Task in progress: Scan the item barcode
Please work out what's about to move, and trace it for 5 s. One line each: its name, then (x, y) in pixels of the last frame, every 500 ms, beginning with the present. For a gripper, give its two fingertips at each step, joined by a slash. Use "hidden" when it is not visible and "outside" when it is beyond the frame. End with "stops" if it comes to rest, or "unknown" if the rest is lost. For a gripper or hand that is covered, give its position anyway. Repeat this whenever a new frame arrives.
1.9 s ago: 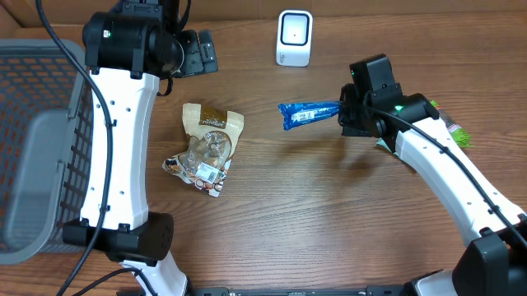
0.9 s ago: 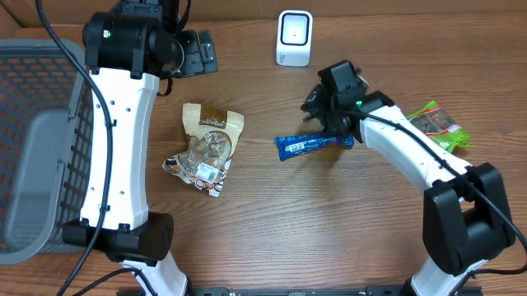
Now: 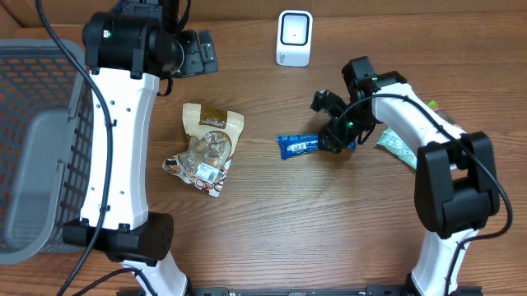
blue snack bar packet: (316, 144) (313, 141) (307, 144) (303, 144) (320, 108) (329, 58) (329, 17) (310, 21) (315, 16) (311, 19) (303, 28)
robot's right gripper: (321, 149)/(335, 134) (316, 147)/(325, 140) (305, 149)/(320, 143) (311, 148)/(311, 148) (323, 121)/(323, 121) (334, 39)/(334, 39) (331, 19)/(331, 19) (315, 26)/(315, 26) (323, 19)/(323, 19) (319, 26)/(319, 26) (319, 24)/(319, 24)

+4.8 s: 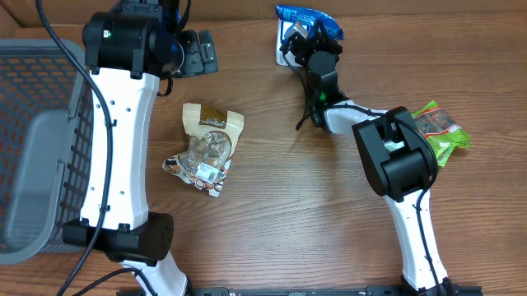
blue snack bar packet: (310, 21) (292, 37) (274, 53) (271, 70) (324, 93) (377, 115) (419, 133) stops
beige snack pouch with clear window: (206, 149) (206, 149) (206, 149) (206, 149) (206, 149) (206, 149) (206, 149) (206, 149) (206, 149) (206, 149) (223, 145)
green snack bag: (436, 132) (436, 132) (436, 132) (436, 132) (440, 132) (443, 133) (446, 133) stops
robot's right gripper: (319, 24)/(319, 24) (320, 20)/(320, 20) (308, 27)/(308, 27) (270, 86)/(270, 86) (331, 104)/(331, 104) (409, 130)/(410, 130) (412, 131)/(439, 144) (372, 56)/(397, 66) (260, 92)/(281, 93) (231, 113)/(252, 110) (231, 130)/(231, 130)

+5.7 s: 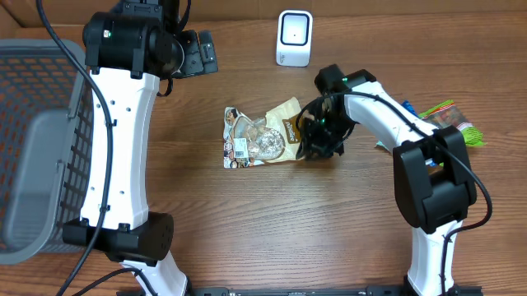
beige snack pouch with clear window: (264, 136) (264, 136) (264, 136) (261, 139) (263, 134) (276, 118) (288, 103) (318, 84) (336, 74) (337, 75) (310, 102)
robot's right gripper: (298, 158)/(305, 161) (298, 110)/(327, 110) (274, 104)/(304, 92) (274, 129)/(301, 129) (266, 133)/(280, 137) (273, 137)/(273, 137) (292, 104)/(292, 104) (337, 70)/(337, 70) (356, 61)/(356, 61) (356, 61)/(356, 61) (320, 90)/(320, 90)

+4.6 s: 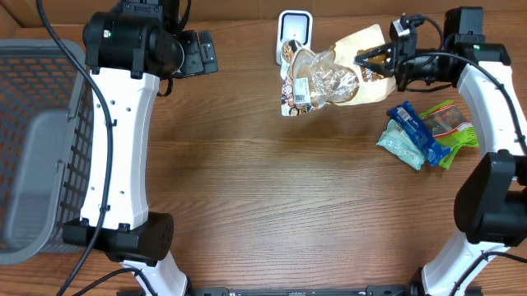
beige snack pouch with clear window: (337, 75) (303, 109) (300, 146) (304, 147) (304, 147) (303, 147) (301, 141) (298, 126) (308, 95) (321, 60) (333, 25)
robot's right gripper: (354, 64)/(354, 64) (319, 99)/(319, 99) (318, 145)/(332, 158) (330, 104)/(360, 100) (319, 124)/(340, 110) (302, 144)/(315, 132) (309, 143)/(309, 142) (307, 133)/(307, 133) (309, 84)/(309, 84) (328, 44)/(328, 44) (333, 11)/(333, 11)

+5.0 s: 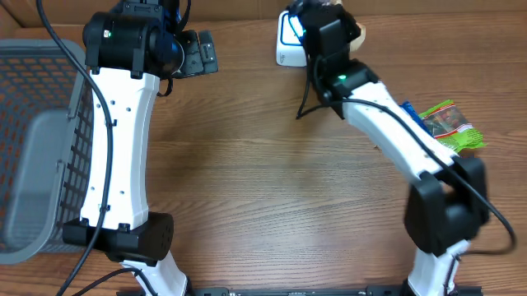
beige snack pouch with clear window: (333, 25) (329, 21) (326, 21) (323, 24) (322, 28) (303, 49) (285, 70) (289, 87) (384, 91) (427, 94) (434, 96)
robot's right gripper: (333, 11)/(333, 11) (328, 16)/(328, 16) (326, 21)/(326, 21) (323, 26)/(323, 26) (328, 22)/(328, 22) (328, 21)/(328, 21) (297, 52)/(297, 52) (290, 89)/(290, 89) (425, 76)/(427, 76) (442, 115)/(456, 130) (440, 101)/(457, 120)

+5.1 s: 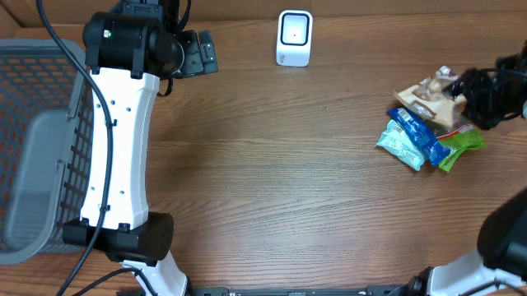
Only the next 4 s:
beige snack pouch with clear window: (436, 97) (438, 86) stops
robot's right gripper: (442, 90)/(461, 110) (406, 73)/(433, 88) (376, 92)/(404, 97) (418, 136)/(469, 134) (443, 117)/(500, 128) (435, 120)/(484, 127) (410, 157)/(452, 159) (401, 164)/(440, 166) (401, 164)/(440, 166)

